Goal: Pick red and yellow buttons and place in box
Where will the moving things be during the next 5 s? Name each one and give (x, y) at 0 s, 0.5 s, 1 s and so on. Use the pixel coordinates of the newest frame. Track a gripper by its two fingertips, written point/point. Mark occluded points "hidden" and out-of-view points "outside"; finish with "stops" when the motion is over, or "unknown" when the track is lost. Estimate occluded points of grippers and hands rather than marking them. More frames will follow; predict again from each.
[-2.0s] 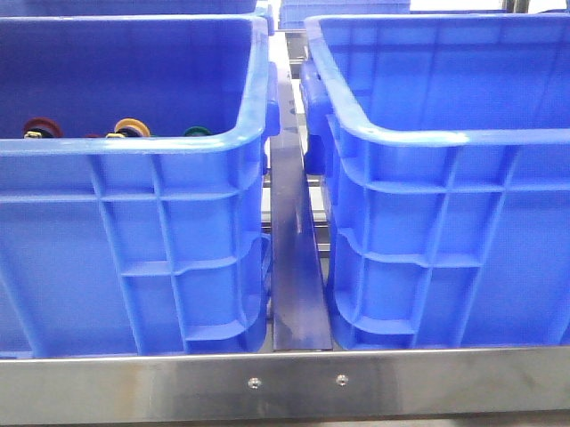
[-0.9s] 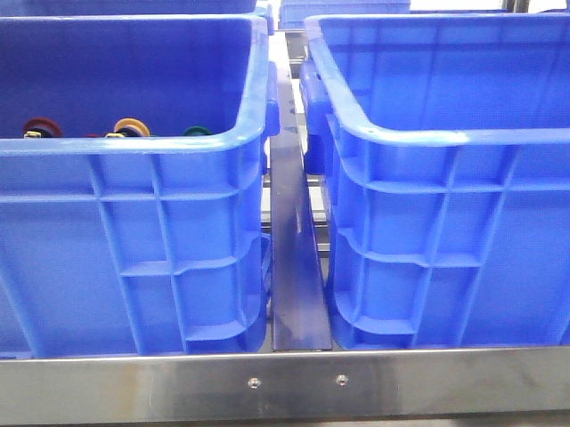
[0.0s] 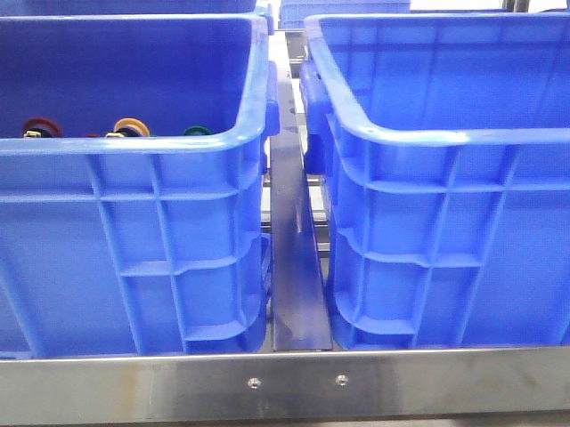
red mushroom push button: (39, 138) (39, 138) hidden (34, 119) (58, 55) (183, 23) (283, 22) (299, 25) stops
left gripper: outside (0, 133)/(45, 124) (6, 152)/(46, 147) (9, 139)/(39, 134) (46, 92)/(64, 73) (172, 66)/(189, 38) (271, 67)/(290, 33) (286, 69)/(307, 34) stops

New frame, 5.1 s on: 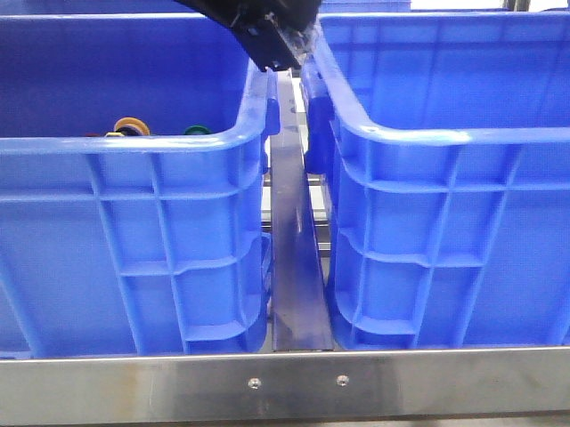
red mushroom push button: (299, 25) (299, 25) (299, 25) (329, 12) (423, 10) (484, 51) (473, 101) (460, 122) (460, 129) stops
left gripper: (287, 70)/(307, 34) (286, 71)/(307, 34) (286, 71)/(307, 35) (259, 55)/(316, 29) (240, 44)/(323, 25) (242, 45)/(325, 24) (242, 46)/(326, 23) (242, 46)/(326, 24) (242, 46)/(326, 24) outside outside
right gripper: outside outside outside outside outside (481, 41)/(525, 44) (458, 73)/(501, 74) (437, 101)/(484, 100) (430, 109)/(483, 108) outside outside

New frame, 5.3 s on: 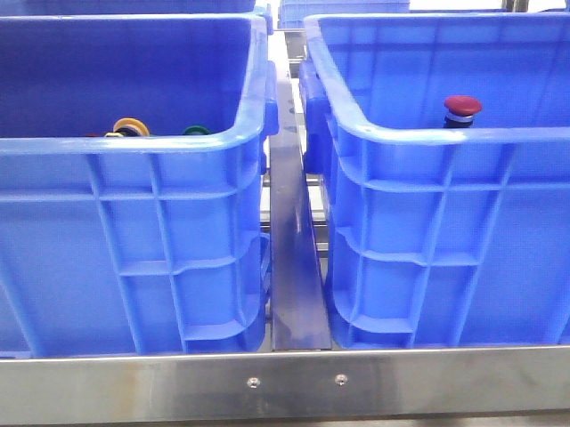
yellow mushroom push button: (126, 138) (126, 138) (126, 138) (126, 138) (126, 139) (131, 84) (128, 23) (184, 6) (256, 0) stops
left gripper: outside (0, 21)/(47, 5) (43, 58)/(115, 44) (69, 134)/(138, 130) (92, 147)/(128, 143) (108, 110)/(134, 100) (113, 56)/(135, 38) (169, 35)/(189, 14) (239, 21)/(256, 0) stops

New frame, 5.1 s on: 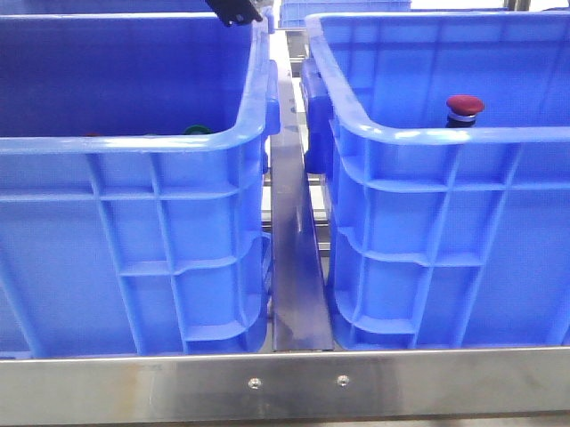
yellow mushroom push button: (256, 0) (258, 0) (258, 0) (387, 39) (516, 78) (560, 117) (554, 138) hidden hidden hidden hidden
left gripper: (237, 25)/(255, 2) (240, 21)/(258, 0) (242, 17)/(269, 0) outside outside outside outside outside outside outside outside
right gripper: outside outside outside outside (558, 46)/(568, 49) (530, 92)/(568, 92) (506, 106)/(568, 104) (517, 76)/(568, 76) outside outside outside

